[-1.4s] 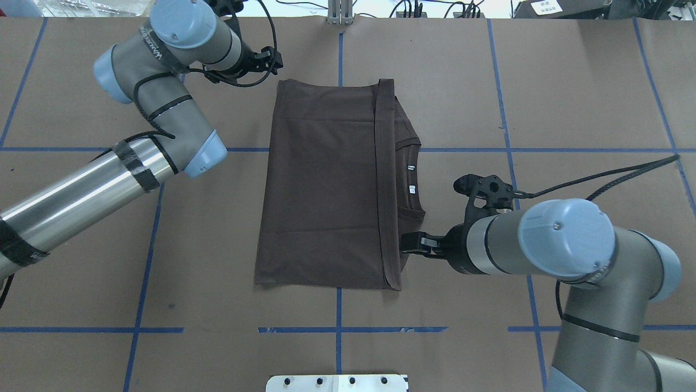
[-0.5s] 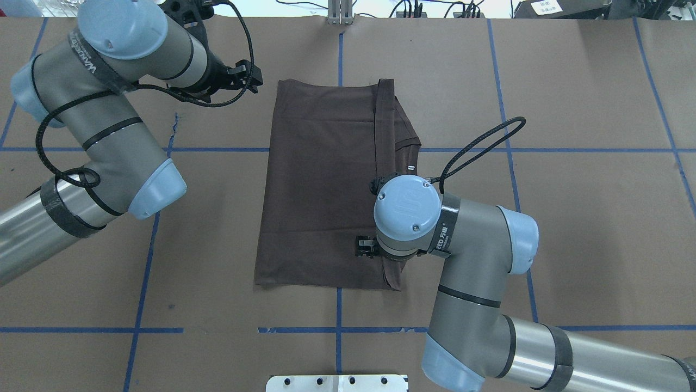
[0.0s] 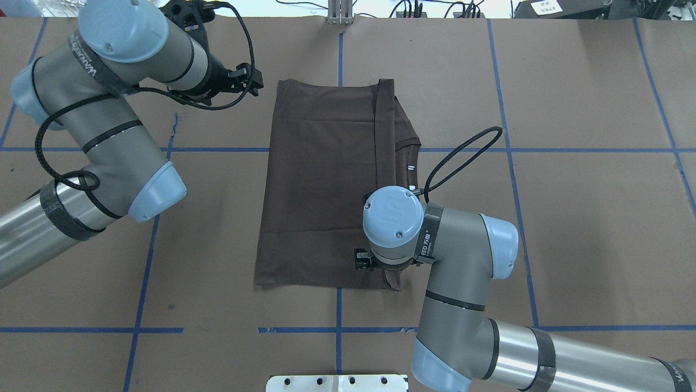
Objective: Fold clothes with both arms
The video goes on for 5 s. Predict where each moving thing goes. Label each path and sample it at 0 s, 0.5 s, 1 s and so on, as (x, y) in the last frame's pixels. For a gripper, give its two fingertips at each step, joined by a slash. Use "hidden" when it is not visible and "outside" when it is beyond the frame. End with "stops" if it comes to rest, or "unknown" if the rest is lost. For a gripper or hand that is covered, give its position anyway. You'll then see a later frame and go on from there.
robot's left gripper: (211, 100)/(254, 91) (209, 101)/(252, 93) (207, 103)/(250, 95) (210, 106)/(252, 98) (215, 110)/(257, 102) (216, 110)/(258, 103) (210, 134)/(252, 126) (229, 227)/(270, 212) (248, 273)/(286, 254) (247, 280)/(282, 262) (255, 277)/(276, 266)
robot's right gripper: (375, 267)/(416, 262) (383, 272)/(424, 267) (389, 269)/(430, 264) (403, 266)/(444, 260) (427, 260)/(468, 253) (417, 228)/(460, 221) (389, 203)/(431, 197) (380, 205)/(424, 202) stops

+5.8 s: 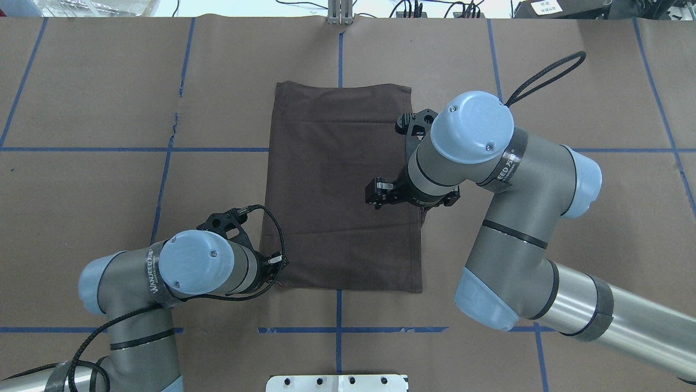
robot's right gripper: (378, 207)/(422, 210) (370, 237)/(410, 255) (379, 260)/(414, 286) (384, 274)/(418, 300) (387, 266)/(421, 292) (387, 268)/(420, 294) (382, 273)/(416, 298) (383, 274)/(415, 298) (385, 275)/(413, 296) (387, 273)/(410, 290) (389, 272)/(403, 281)

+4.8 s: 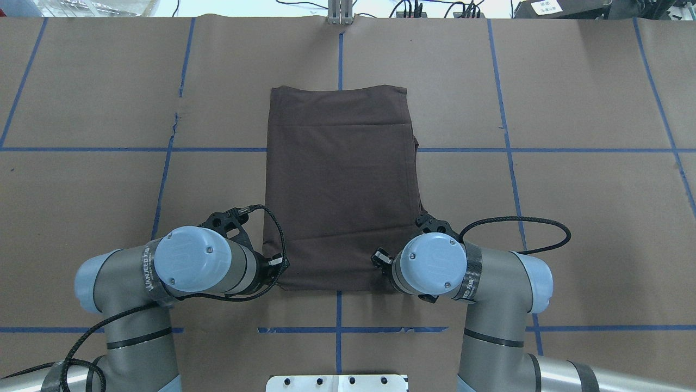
dark brown T-shirt: (343, 191) (343, 191) (342, 194) (333, 224) (328, 233) (326, 216) (324, 200) (324, 195) (324, 187) (325, 182) (325, 181)
robot's left gripper: (270, 278)/(271, 277) (269, 278)/(271, 278) (269, 279)/(270, 278) (269, 314)/(271, 313) (268, 344)/(270, 343) (257, 287)/(260, 286) (250, 226)/(252, 226) (252, 195)/(254, 194) (240, 155)/(250, 150) (198, 120)/(233, 107) (162, 97)/(203, 91)
robot's right gripper: (388, 271)/(409, 286) (394, 275)/(397, 277) (391, 274)/(393, 275) (396, 294)/(398, 295) (393, 306)/(396, 307) (380, 238)/(382, 240) (365, 185)/(367, 186) (360, 162)/(361, 163) (363, 132)/(366, 134) (370, 88)/(397, 104) (435, 59)/(472, 70)

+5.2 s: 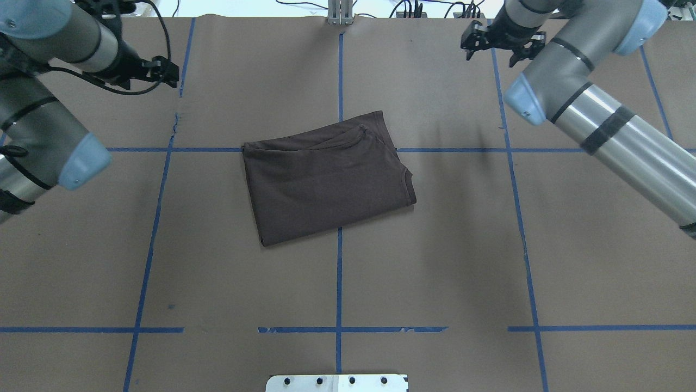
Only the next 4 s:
robot's left gripper: (126, 83)/(168, 83) outside outside outside outside outside stops
robot's right gripper: (475, 57)/(515, 63) (617, 68)/(661, 62) outside outside outside outside outside outside outside

